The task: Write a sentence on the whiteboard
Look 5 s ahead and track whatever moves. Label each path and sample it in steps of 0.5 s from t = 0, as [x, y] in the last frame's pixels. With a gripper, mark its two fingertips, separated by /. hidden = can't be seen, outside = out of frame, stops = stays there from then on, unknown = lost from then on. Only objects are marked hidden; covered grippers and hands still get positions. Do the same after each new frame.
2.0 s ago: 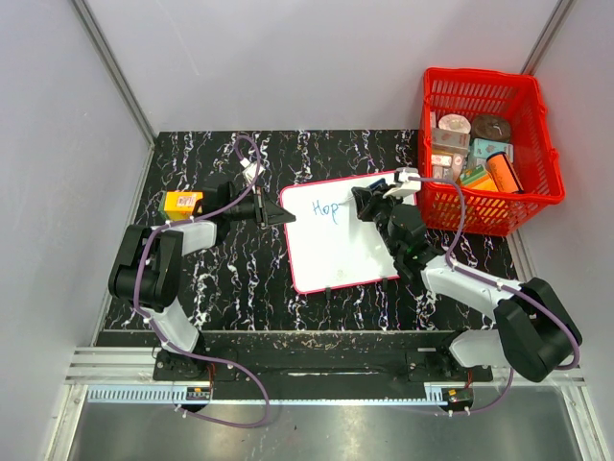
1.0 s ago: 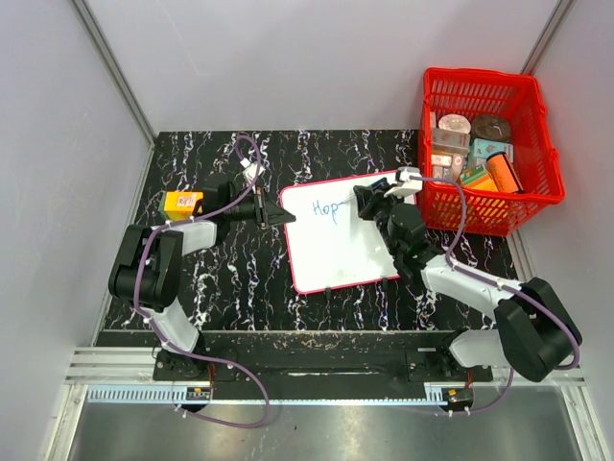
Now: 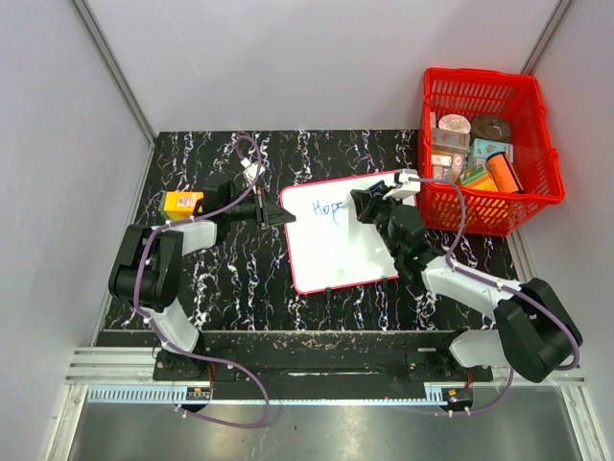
blue marker pen: [363, 194] [369, 190] [376, 186] [381, 185] [382, 185] [380, 183] stops
robot's right gripper: [357, 191]/[357, 191] [362, 194]/[362, 194] [370, 184]/[370, 184] [378, 182]/[378, 182] [379, 181]/[379, 181] [377, 180]/[377, 180] [370, 176]/[370, 176] [364, 178]/[364, 178] [369, 180]/[369, 180] stops

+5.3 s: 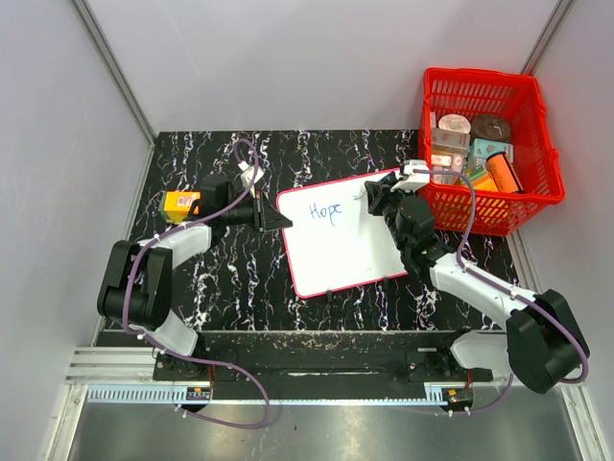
robot's right gripper: [371, 182]/[371, 182] [370, 190]/[370, 190] [372, 195]/[372, 195] [375, 190]/[375, 190] [377, 184]/[377, 184] [376, 186]/[376, 186] [377, 194]/[377, 194] [379, 193]/[379, 193] [376, 184]/[376, 184] [376, 184]/[376, 184] [382, 180]/[382, 180]

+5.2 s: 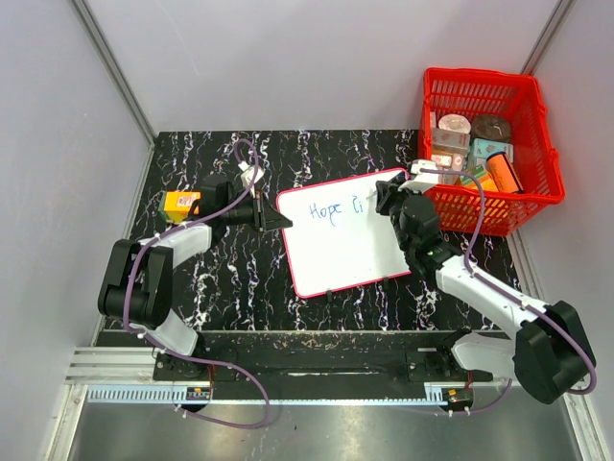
blue marker pen: [386, 186] [385, 188] [384, 190] [383, 194] [383, 194] [384, 191] [385, 189] [385, 191] [385, 197] [383, 202] [390, 196]
robot's right gripper: [383, 182]/[383, 182] [381, 185]/[381, 185] [379, 185]/[379, 185] [378, 193]/[378, 193] [379, 192]/[379, 192] [380, 189]/[380, 189] [381, 187]/[381, 187] [381, 188]/[381, 188] [381, 196]/[381, 196] [377, 201]/[377, 201] [384, 197]/[384, 197]

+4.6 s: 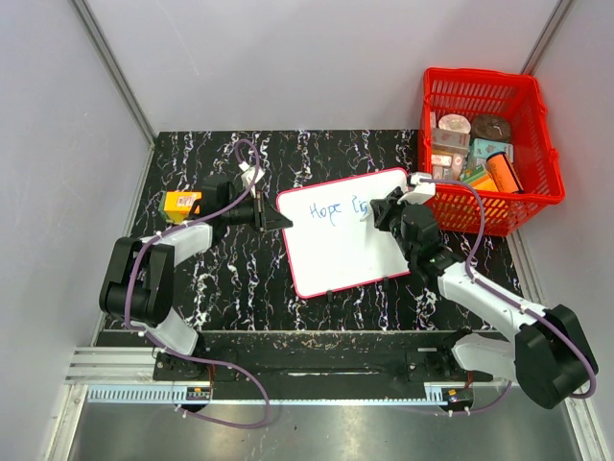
blue marker pen: [382, 204] [393, 193] [392, 186] [390, 181] [389, 180] [390, 186] [390, 194] [390, 190] stops
robot's right gripper: [376, 202]/[376, 202] [388, 189]/[388, 189] [389, 179]/[389, 179] [387, 176]/[387, 176] [385, 174]/[385, 174] [386, 183]/[386, 183] [387, 192]/[387, 192] [386, 190]/[386, 190] [387, 185]/[387, 185] stops

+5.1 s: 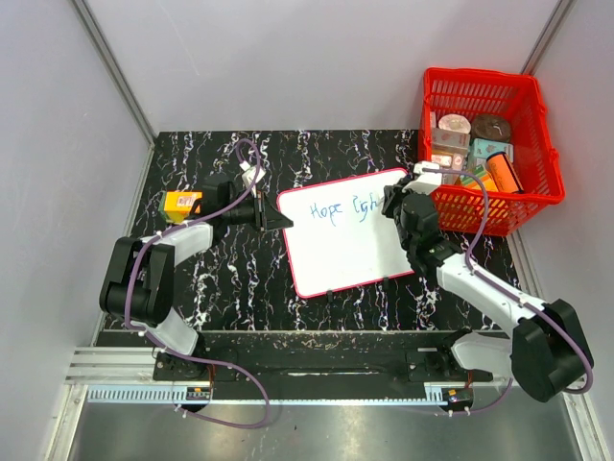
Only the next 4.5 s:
robot's right gripper: [391, 188]/[391, 188] [393, 191]/[393, 191] [392, 185]/[392, 185] [393, 184]/[393, 184] [392, 183]/[392, 183] [396, 183]/[396, 183] [401, 178]/[401, 178] [398, 179]/[398, 179] stops

